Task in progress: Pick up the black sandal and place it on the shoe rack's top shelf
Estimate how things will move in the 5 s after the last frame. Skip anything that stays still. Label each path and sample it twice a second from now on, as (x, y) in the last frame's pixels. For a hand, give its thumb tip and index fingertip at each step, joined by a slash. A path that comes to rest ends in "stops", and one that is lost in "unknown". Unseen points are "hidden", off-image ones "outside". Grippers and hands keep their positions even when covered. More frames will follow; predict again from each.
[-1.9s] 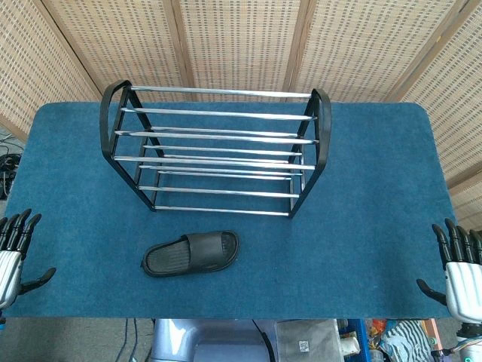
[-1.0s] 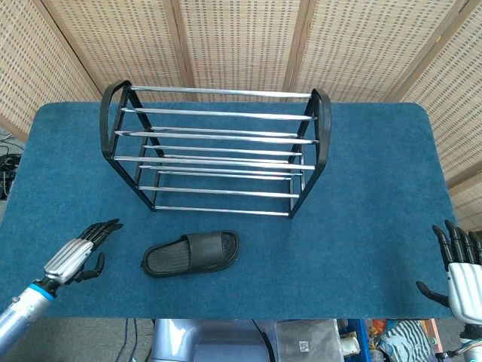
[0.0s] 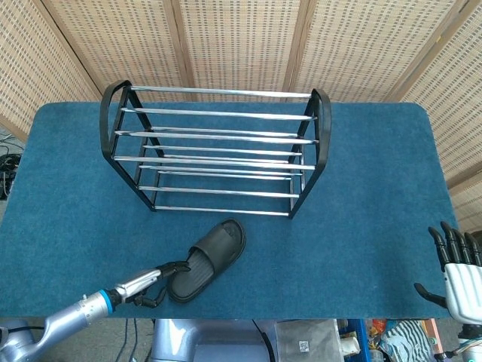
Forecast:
black sandal: (207, 260) (224, 264) (225, 264) (225, 264) (225, 264) (225, 264) (225, 267) (224, 267) (224, 267) (219, 266) (213, 263)
left robot hand: (165, 289)/(190, 269) (183, 298)/(210, 281) (169, 289)/(200, 277) (193, 293)/(222, 288) (214, 296)/(244, 298) (220, 303)/(249, 308) (214, 297)/(243, 300) (209, 296)/(236, 297) (209, 298)/(236, 303) (208, 300)/(236, 305) (201, 300)/(227, 307)
right robot hand: (415, 284)/(429, 228) (416, 284)/(431, 228) (422, 280)/(443, 224) (435, 276)/(462, 221) (449, 273)/(480, 222) (456, 273)/(480, 223) (458, 272)/(480, 223) (458, 272)/(480, 223) (458, 272)/(480, 223) (458, 272)/(480, 223) (454, 274)/(480, 223)

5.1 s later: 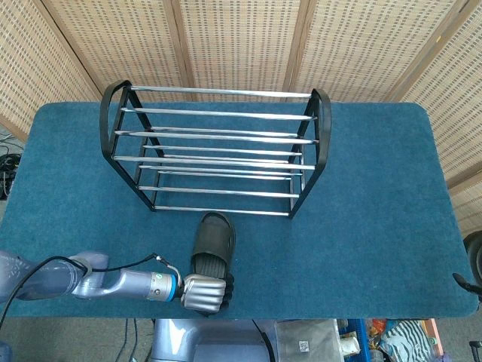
black sandal: (212, 262) (208, 261) (191, 262) (182, 250) (187, 207) (190, 173) (185, 162) (182, 160) (186, 164) stops
left robot hand: (200, 300)/(225, 307) (191, 305)/(216, 314) (170, 310)/(194, 321) (163, 299)/(188, 312) (168, 253)/(190, 266) (172, 216)/(195, 228) (169, 206)/(192, 216) (169, 204)/(200, 207) (168, 206)/(211, 207) (158, 213)/(203, 217) (137, 233)/(173, 232)
right robot hand: (453, 274)/(480, 223) (450, 276)/(480, 223) (445, 280)/(477, 224) (438, 282)/(467, 225) (442, 278)/(472, 223) (450, 272)/(480, 222) (451, 271)/(480, 221) (452, 270)/(480, 220) (450, 271)/(480, 220) (448, 273)/(480, 220) (444, 277)/(475, 222)

